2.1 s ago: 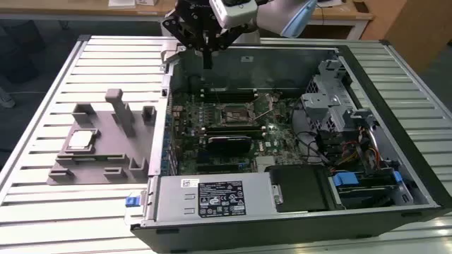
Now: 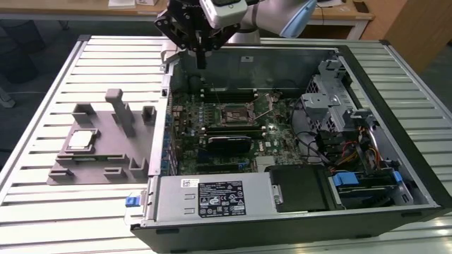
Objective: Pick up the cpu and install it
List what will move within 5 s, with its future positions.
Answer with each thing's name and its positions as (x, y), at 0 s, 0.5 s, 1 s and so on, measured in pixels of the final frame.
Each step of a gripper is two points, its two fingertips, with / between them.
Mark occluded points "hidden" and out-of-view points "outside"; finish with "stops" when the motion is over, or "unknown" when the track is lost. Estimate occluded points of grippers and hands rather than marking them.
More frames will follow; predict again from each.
gripper: (203, 71)/(202, 71) (199, 71)/(199, 71) (195, 72)/(195, 72) (191, 72)/(191, 72) (186, 73)/(185, 73) (178, 74)/(178, 74) (168, 75)/(167, 75) (159, 76)/(158, 76) (153, 76)/(152, 76) (147, 77)/(147, 77) (140, 78)/(140, 78)

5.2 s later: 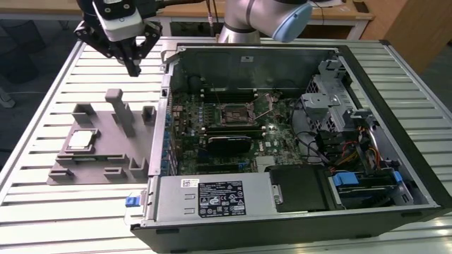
gripper: (138, 79)/(138, 79) (132, 80)/(131, 80) (125, 81)/(125, 81) (119, 83)/(119, 83) (113, 86)/(113, 86) (105, 89)/(105, 89) (99, 92)/(98, 92) (95, 96)/(94, 96) (91, 99)/(91, 99) (88, 102)/(88, 102) (84, 105)/(83, 105)

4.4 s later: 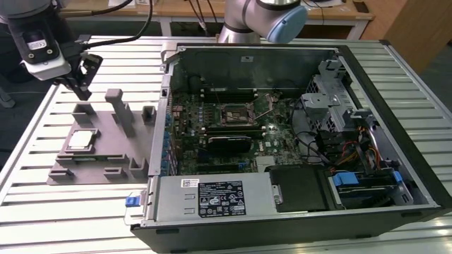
gripper: (89, 102)/(89, 102) (84, 105)/(84, 105) (81, 106)/(81, 106) (81, 106)/(81, 106) (81, 106)/(80, 106) (80, 107)/(79, 107) (79, 108)/(78, 108) (78, 111)/(78, 111) (78, 114)/(78, 114) (78, 117)/(78, 117) (78, 120)/(78, 120)

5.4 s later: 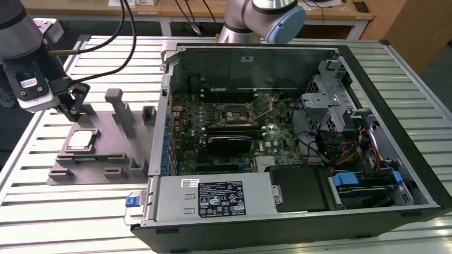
gripper: (78, 122)/(78, 122) (79, 126)/(78, 126) (79, 131)/(79, 131) (80, 134)/(79, 134) (80, 136)/(80, 136) (81, 139)/(81, 139) stops

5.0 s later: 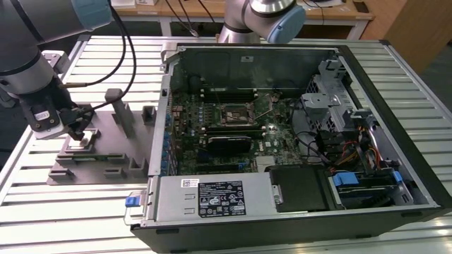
gripper: (82, 140)/(82, 140) (86, 141)/(78, 140) (90, 140)/(73, 140) (93, 140)/(69, 139) stops

